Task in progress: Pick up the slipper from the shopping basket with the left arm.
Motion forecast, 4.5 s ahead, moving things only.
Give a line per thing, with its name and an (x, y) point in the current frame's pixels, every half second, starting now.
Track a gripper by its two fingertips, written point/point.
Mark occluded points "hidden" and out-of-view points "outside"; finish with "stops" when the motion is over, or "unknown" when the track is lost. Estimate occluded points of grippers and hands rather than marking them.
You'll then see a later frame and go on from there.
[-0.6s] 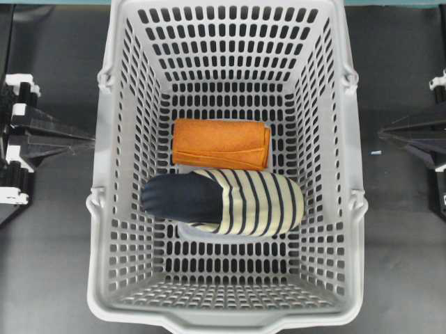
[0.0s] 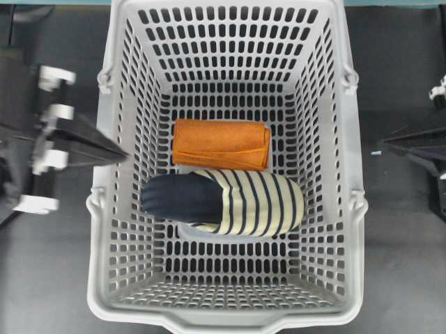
striped slipper: (222, 202) (222, 202) (222, 202) (222, 202) (223, 200) (224, 193) (226, 185) (225, 185) (222, 190) (220, 193)
left gripper: (128, 154)/(128, 158) (173, 142)/(170, 195) (213, 138)/(207, 226) (227, 160)/(223, 233) (228, 170)/(225, 217) (229, 164)/(227, 208) (231, 159)/(229, 200) (230, 159)/(227, 199) (225, 164)/(222, 203) (222, 167)/(219, 207)
right gripper: (383, 141)/(383, 144) (383, 141)/(383, 144) (384, 141)/(384, 145) (385, 142)/(385, 146) (388, 143)/(388, 147) (391, 143)/(391, 146) stops

